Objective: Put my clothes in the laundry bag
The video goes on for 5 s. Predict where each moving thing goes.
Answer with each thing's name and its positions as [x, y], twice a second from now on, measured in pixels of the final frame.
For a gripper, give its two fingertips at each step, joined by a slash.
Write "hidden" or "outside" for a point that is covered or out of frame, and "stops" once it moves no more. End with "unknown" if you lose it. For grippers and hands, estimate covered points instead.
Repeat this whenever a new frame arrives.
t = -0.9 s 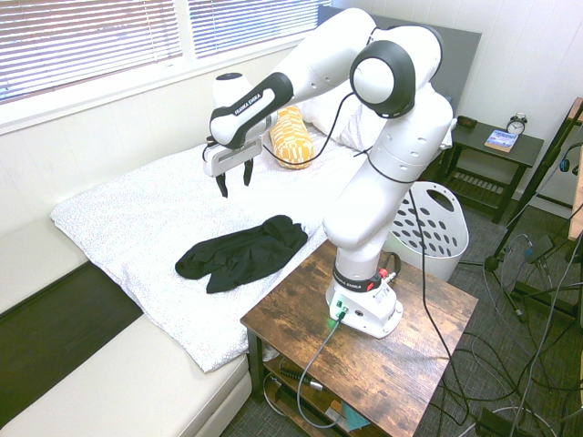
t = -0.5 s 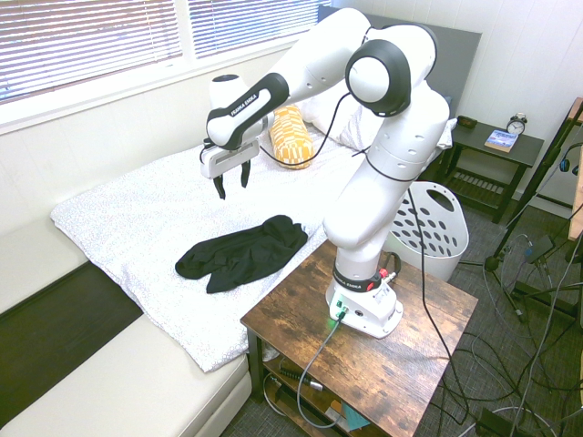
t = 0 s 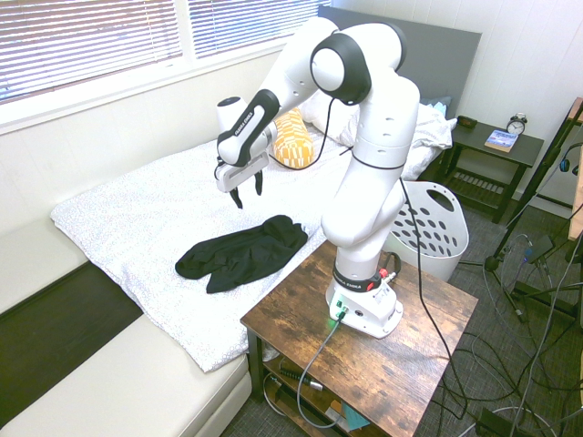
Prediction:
black garment: [244, 254] [244, 254] [244, 254] [244, 254] [244, 254] [244, 254] [244, 254] [244, 254] [257, 229] [272, 197] [288, 166]
robot gripper: [240, 208]/[260, 195] [262, 217]/[278, 205] [269, 228]/[287, 217] [271, 234]/[290, 223] [271, 240]/[291, 229] [275, 239]/[287, 232] [278, 237]/[283, 235] [279, 235]/[283, 233] [280, 195]/[284, 194] [281, 146]/[285, 145] [281, 96]/[286, 96]

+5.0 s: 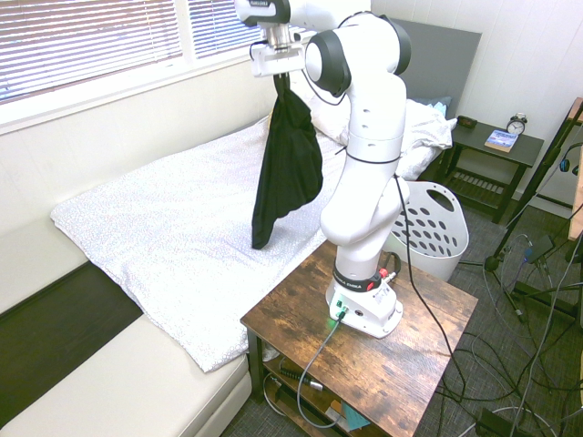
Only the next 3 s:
black garment: [288, 166] [339, 158] [391, 151] [423, 165] [416, 217] hidden hidden
robot gripper: [281, 96]/[286, 96] [332, 88]/[337, 87] [383, 79]/[388, 78] [416, 104]/[422, 103] [413, 184]/[420, 182] [392, 186]/[408, 182] [370, 188]/[396, 181]

